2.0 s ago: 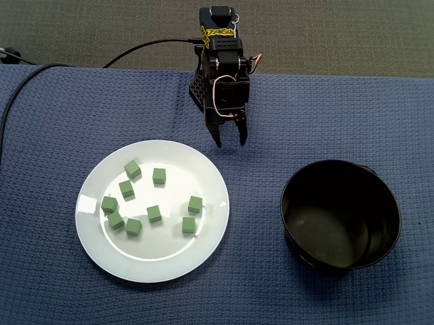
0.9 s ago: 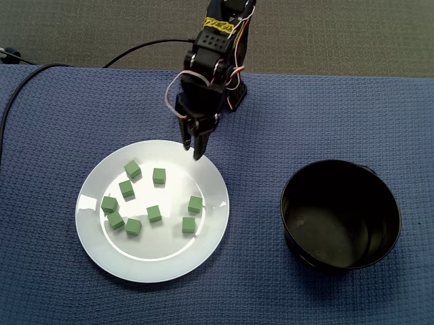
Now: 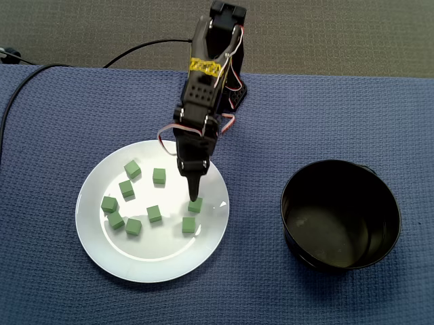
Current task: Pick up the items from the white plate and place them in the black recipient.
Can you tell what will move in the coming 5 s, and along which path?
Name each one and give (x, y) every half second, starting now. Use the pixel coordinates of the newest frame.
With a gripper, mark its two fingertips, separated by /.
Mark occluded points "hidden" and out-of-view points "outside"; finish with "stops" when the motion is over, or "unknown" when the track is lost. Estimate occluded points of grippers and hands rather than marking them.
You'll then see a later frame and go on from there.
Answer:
green cube: (195, 204) (195, 204) (195, 205) (195, 204) (196, 201) (233, 205) (279, 210) (315, 215) (313, 222) stops
gripper: (191, 173)/(189, 191) (192, 187)/(190, 203) (190, 196)/(189, 204) (191, 194)/(189, 202) (195, 193)/(194, 195) (190, 175)/(189, 177) (299, 182)/(301, 183) (307, 217)/(319, 223) (256, 164)/(275, 180) (153, 139)/(143, 161) (158, 154)/(149, 177)

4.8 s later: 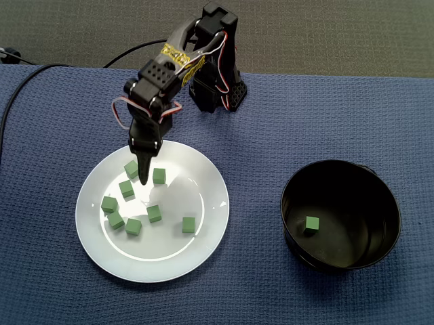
green cube: (159, 176) (159, 176) (160, 173) (220, 162) (292, 188) (343, 235) (355, 253) stops
gripper: (153, 151)/(144, 174) (160, 161)/(153, 183) (161, 166)/(160, 168) (167, 154)/(167, 156) (318, 188)/(320, 189) (316, 209)/(337, 222) (216, 185)/(219, 214) (184, 199)/(176, 228) (184, 206)/(178, 231) (188, 212)/(184, 231) (190, 212)/(189, 214)

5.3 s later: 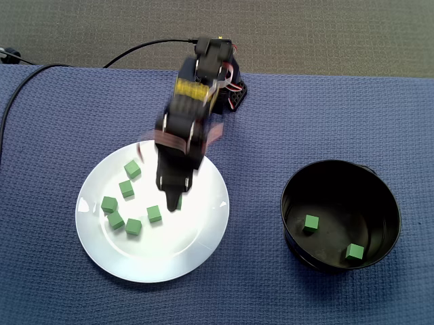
green cube: (175, 201) (234, 208) (293, 215) (329, 219) stops
green cube: (154, 213) (154, 213) (154, 213) (154, 213) (154, 213) (154, 213) (153, 204) (152, 196) (201, 192) (324, 196) (338, 214)
gripper: (175, 191)/(175, 193) (313, 184)/(316, 184) (324, 201)/(337, 206) (239, 178)/(260, 200) (142, 172)/(145, 196) (147, 193)/(153, 214) (146, 205)/(149, 218) (145, 206)/(146, 208) (167, 176)/(167, 177) (317, 200)/(319, 201) (310, 204)/(335, 217)

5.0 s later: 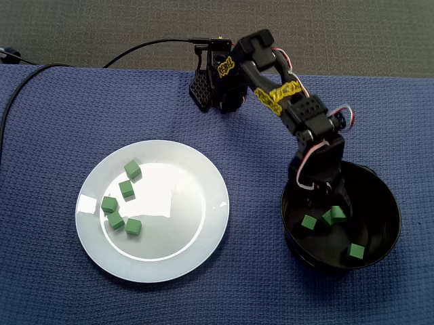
green cube: (338, 214) (357, 213) stops
green cube: (132, 169) (132, 169) (132, 169) (132, 169) (131, 167) (130, 162) (245, 175) (315, 202) (312, 198) stops
gripper: (310, 204)/(335, 217) (177, 140)/(191, 167) (122, 139)/(131, 162) (125, 157)/(132, 176) (128, 163)/(132, 171) (131, 155)/(131, 157) (239, 178)/(240, 179) (306, 204)/(309, 204) (308, 195)/(340, 198) (172, 160)/(202, 166) (132, 152)/(157, 156)

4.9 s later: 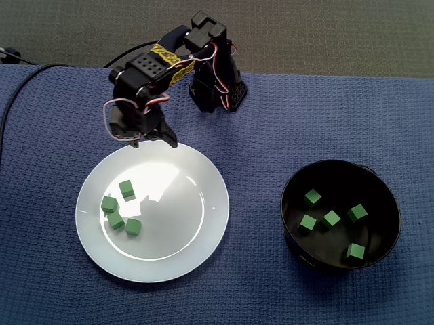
green cube: (127, 189) (127, 189) (128, 188) (128, 188) (120, 179) (237, 177) (276, 197) (293, 223) (310, 248) stops
gripper: (138, 147)/(162, 151) (115, 185)/(139, 190) (116, 193)/(138, 197) (118, 195)/(120, 195) (110, 182)/(112, 184) (229, 174)/(231, 174) (303, 229)/(305, 230) (297, 223)/(317, 239) (143, 190)/(127, 208) (136, 200)/(121, 221) (137, 212)/(128, 225)

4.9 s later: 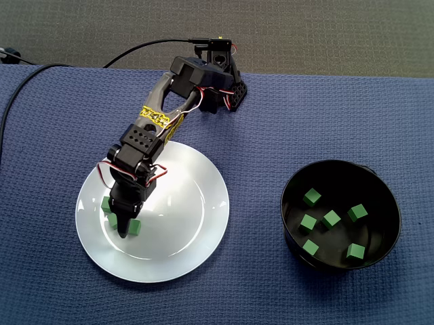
green cube: (134, 227) (134, 227) (141, 220) (206, 190) (267, 198) (323, 211) (325, 214) stops
gripper: (136, 211)/(127, 225) (141, 218)/(138, 222) (145, 215)/(144, 217) (188, 188)/(188, 189) (311, 193)/(313, 193) (316, 197)/(338, 201) (181, 163)/(208, 174) (88, 150)/(114, 163) (79, 179)/(103, 193) (85, 195)/(108, 211) (92, 203)/(105, 212)

